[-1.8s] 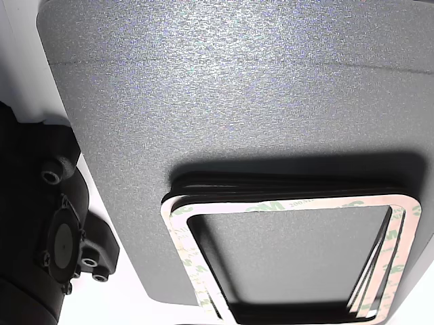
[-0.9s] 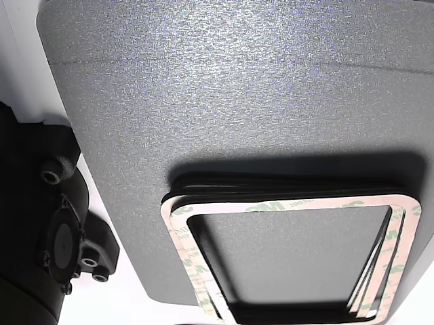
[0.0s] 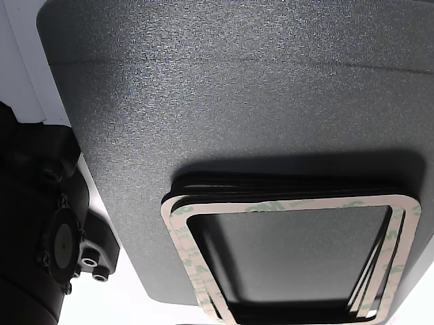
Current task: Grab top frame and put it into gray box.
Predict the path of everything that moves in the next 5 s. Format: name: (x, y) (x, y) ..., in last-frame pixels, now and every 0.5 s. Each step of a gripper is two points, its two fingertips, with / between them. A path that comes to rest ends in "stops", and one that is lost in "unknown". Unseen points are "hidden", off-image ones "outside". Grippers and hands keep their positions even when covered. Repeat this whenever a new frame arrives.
black robot gripper: outside outside outside outside outside (394, 264)/(433, 269) (395, 260)/(433, 264) (395, 255)/(432, 257) (392, 246)/(427, 248) (389, 238)/(422, 238) outside

